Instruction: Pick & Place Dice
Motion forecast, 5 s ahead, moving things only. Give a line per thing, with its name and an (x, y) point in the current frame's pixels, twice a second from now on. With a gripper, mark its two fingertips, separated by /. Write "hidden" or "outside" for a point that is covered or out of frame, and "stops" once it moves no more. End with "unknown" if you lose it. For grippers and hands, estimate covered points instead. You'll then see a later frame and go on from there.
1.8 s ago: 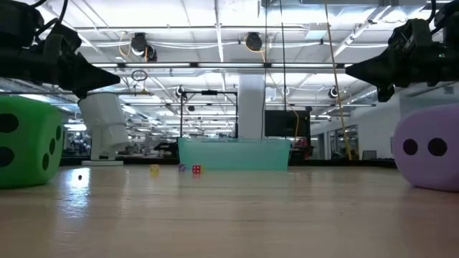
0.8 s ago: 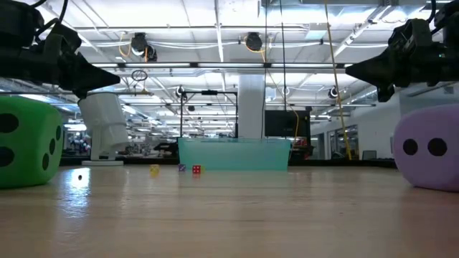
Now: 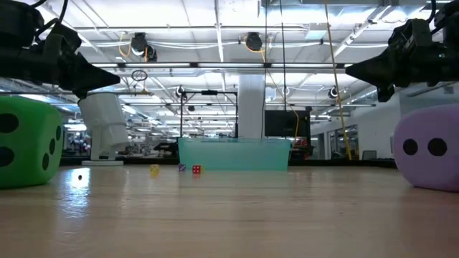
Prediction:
robot's left gripper: (119, 81)/(119, 80) (119, 81)/(119, 80) (120, 76)/(119, 75) (120, 56)/(119, 54) (117, 78)/(116, 76) (117, 75)/(116, 73) (114, 72)/(114, 72) (130, 27)/(130, 27) (165, 48)/(165, 48) (164, 39)/(164, 39) (162, 47)/(162, 47)
robot's right gripper: (347, 89)/(347, 89) (347, 89)/(347, 89) (347, 89)/(347, 89) (347, 88)/(347, 88) (347, 88)/(347, 88) (346, 82)/(346, 82) (345, 84)/(345, 84) (343, 45)/(343, 45) (335, 66)/(335, 66) (328, 86)/(328, 88) (348, 61)/(342, 66)

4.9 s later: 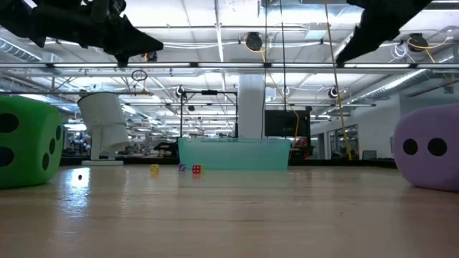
large purple foam die: (442, 148) (442, 148) (442, 148) (442, 148) (442, 148) (441, 147) (427, 137) (352, 90) (268, 79) (223, 109) (225, 127)
robot's left gripper: (162, 46)/(162, 46) (161, 50)/(161, 50) (161, 51)/(161, 50) (162, 48)/(162, 48) (161, 51)/(161, 51) (161, 51)/(161, 50) (162, 48)/(162, 47) (162, 48)/(162, 48) (164, 71)/(164, 71) (162, 84)/(163, 83) (163, 84)/(164, 84)
robot's right gripper: (340, 62)/(338, 65) (385, 43)/(355, 67) (432, 58)/(381, 77) outside/(409, 111) outside/(415, 113) outside/(431, 153) outside/(413, 151) (336, 66)/(324, 82) (259, 83)/(261, 89) (224, 112)/(226, 116) (228, 130)/(229, 132)

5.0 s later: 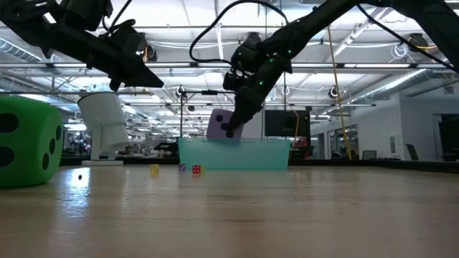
large purple foam die: (225, 127) (229, 135) (222, 130) (211, 122) (214, 125) (220, 127) (217, 123) (198, 115) (200, 124) (202, 134) (204, 143)
translucent teal bin: (234, 154) (237, 153) (239, 153) (239, 153) (239, 153) (239, 153) (239, 153) (239, 153) (229, 153) (219, 153) (209, 153)
small purple die: (182, 168) (179, 168) (174, 168) stops
robot's left gripper: (163, 84)/(164, 84) (165, 80)/(165, 79) (167, 79)/(168, 79) (190, 96)/(190, 96) (210, 93)/(210, 93) (203, 123)/(203, 123) (202, 105)/(202, 105) (208, 94)/(208, 94) (208, 110)/(208, 110) (199, 106)/(199, 106) (155, 125)/(155, 125)
robot's right gripper: (228, 130)/(229, 132) (235, 144)/(233, 146) (222, 136)/(223, 135) (210, 122)/(214, 127) (212, 124)/(212, 128) (209, 121)/(207, 122) (210, 121)/(209, 124) (196, 105)/(196, 109) (195, 111)/(197, 112) (204, 116)/(209, 117) (213, 116)/(218, 121)

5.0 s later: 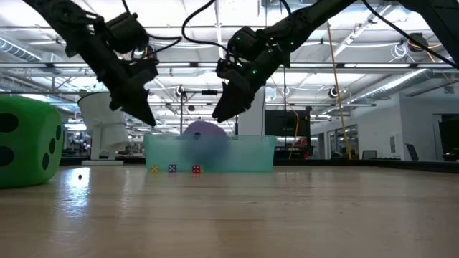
large purple foam die: (204, 143) (190, 147) (189, 148) (188, 148) (186, 149) (184, 140) (194, 148) (197, 148) (193, 148) (189, 148) (187, 148)
translucent teal bin: (209, 153) (209, 153) (214, 153) (222, 153) (224, 153) (224, 153) (224, 153) (227, 153) stops
robot's left gripper: (155, 125)/(155, 125) (147, 135)/(147, 135) (154, 150)/(154, 150) (164, 146)/(165, 146) (167, 144)/(167, 144) (166, 144)/(166, 144) (166, 145)/(166, 144) (166, 145)/(167, 144) (169, 142)/(169, 142) (169, 142)/(169, 142) (167, 131)/(167, 131)
robot's right gripper: (213, 116)/(218, 121) (226, 124)/(226, 124) (220, 134)/(220, 134) (211, 154)/(211, 154) (206, 150)/(206, 150) (206, 133)/(206, 133) (219, 133)/(219, 133) (218, 144)/(218, 144) (210, 145)/(210, 145) (210, 145)/(210, 145) (213, 139)/(213, 139)

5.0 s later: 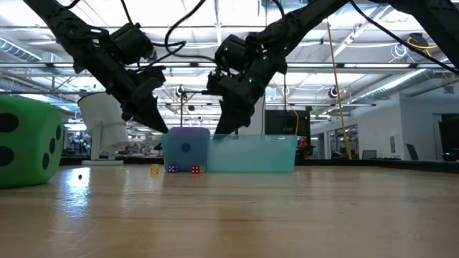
large red foam die: hidden hidden hidden hidden hidden hidden hidden (458, 145) (438, 146) (413, 147) (419, 148)
robot's left gripper: (167, 131)/(167, 131) (163, 105)/(163, 105) (150, 72)/(150, 72) (150, 63)/(150, 62) (151, 59)/(151, 58) (150, 63)/(150, 62) (150, 63)/(150, 62) (150, 64)/(150, 63) (150, 67)/(150, 66) stops
robot's right gripper: (213, 139)/(213, 139) (228, 82)/(228, 82) (288, 38)/(288, 38) (341, 43)/(341, 43) (437, 19)/(414, 48) outside outside outside (442, 169)/(413, 163) (404, 113)/(386, 129) (408, 95)/(387, 119)

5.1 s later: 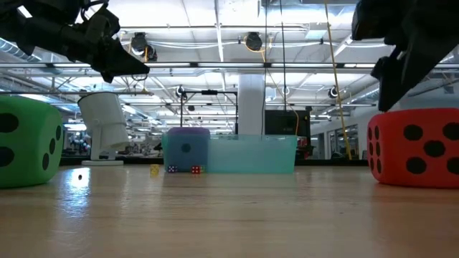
large red foam die: (420, 148) (420, 148) (418, 148) (416, 148) (414, 148) (407, 148) (406, 147) (403, 147) (394, 147) (388, 148) (388, 148)
robot's right gripper: (401, 90)/(381, 112) (419, 106)/(395, 112) (414, 101)/(391, 113) (413, 105)/(399, 111) (419, 135)/(406, 140) (433, 163)/(420, 169) (427, 160)/(409, 169) (403, 108)/(388, 131) (419, 118)/(378, 124) (422, 118)/(360, 116) (405, 116)/(346, 118)

